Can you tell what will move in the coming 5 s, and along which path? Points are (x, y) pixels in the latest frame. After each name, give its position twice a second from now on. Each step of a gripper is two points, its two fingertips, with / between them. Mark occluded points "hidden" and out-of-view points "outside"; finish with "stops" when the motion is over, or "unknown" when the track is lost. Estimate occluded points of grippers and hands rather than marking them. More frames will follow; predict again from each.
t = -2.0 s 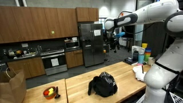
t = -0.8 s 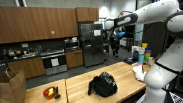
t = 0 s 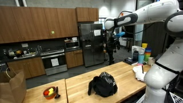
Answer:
gripper: (119, 50)/(116, 53) (119, 50)/(116, 53) (119, 50)/(116, 53) (119, 50)/(116, 53) (119, 50)/(116, 53) (119, 49)/(116, 52) (116, 49)/(114, 53) (112, 56)/(111, 60) (113, 59)/(112, 63) (112, 63)/(112, 67) (109, 67)/(110, 71)

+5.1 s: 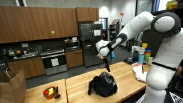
black hoodie: (103, 85) (103, 85) (103, 85) (103, 85) (103, 85) (103, 83) (103, 78) (104, 70) (100, 65) (95, 59) (91, 65)
gripper: (109, 68)/(109, 72) (107, 71)/(108, 76) (104, 75)/(105, 80) (100, 77)/(101, 80) (99, 78)/(99, 79) (100, 74)/(100, 74) (102, 57)/(102, 57) (102, 40)/(102, 41) (97, 32)/(97, 33) (93, 26)/(93, 27) (89, 27)/(89, 27)

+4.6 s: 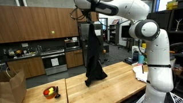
black hoodie: (94, 58) (90, 67) (91, 73) (94, 76) (102, 77) (114, 77) (121, 83) (122, 85) stops
gripper: (92, 25)/(92, 25) (89, 28)/(89, 29) (95, 40)/(95, 40) (106, 49)/(106, 49) (122, 56)/(121, 56) (137, 59)/(136, 60) (143, 60)/(142, 62) (134, 57)/(130, 62) (121, 59)/(117, 64) (117, 60)/(114, 66) (112, 65)/(109, 70)

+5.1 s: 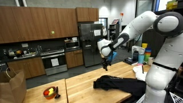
black hoodie: (122, 85) (122, 85) (122, 85) (122, 85) (122, 85) (122, 85) (122, 85) (121, 84) (118, 81) (116, 76) (118, 77)
gripper: (110, 66)/(107, 71) (107, 71)/(105, 75) (107, 72)/(106, 76) (105, 73)/(104, 78) (103, 75)/(103, 79) (103, 77)/(103, 79) (102, 78)/(102, 78) (101, 69)/(101, 69) (105, 57)/(105, 57) (111, 51)/(111, 51) (118, 49)/(117, 50)

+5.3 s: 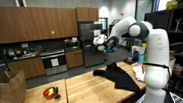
gripper: (118, 48)/(116, 51) (110, 54)/(106, 60) (109, 60)/(104, 64) (109, 62)/(104, 66) (111, 64)/(106, 68) (110, 67)/(105, 70) (110, 67)/(105, 70) (108, 71)/(102, 74) (106, 72)/(100, 73) (105, 70)/(100, 73) (105, 71)/(102, 73)

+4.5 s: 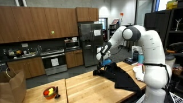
black hoodie: (119, 77) (119, 77) (119, 77) (117, 78) (113, 79) (109, 81) (105, 83) stops
gripper: (105, 70)/(100, 73) (105, 71)/(102, 73) (104, 72)/(103, 73) (102, 73)/(101, 73) (98, 73)/(98, 73) (94, 73)/(94, 73) (90, 74)/(90, 74) (91, 72)/(89, 73) (92, 72)/(88, 73) (96, 73)/(90, 76) (106, 75)/(99, 78)

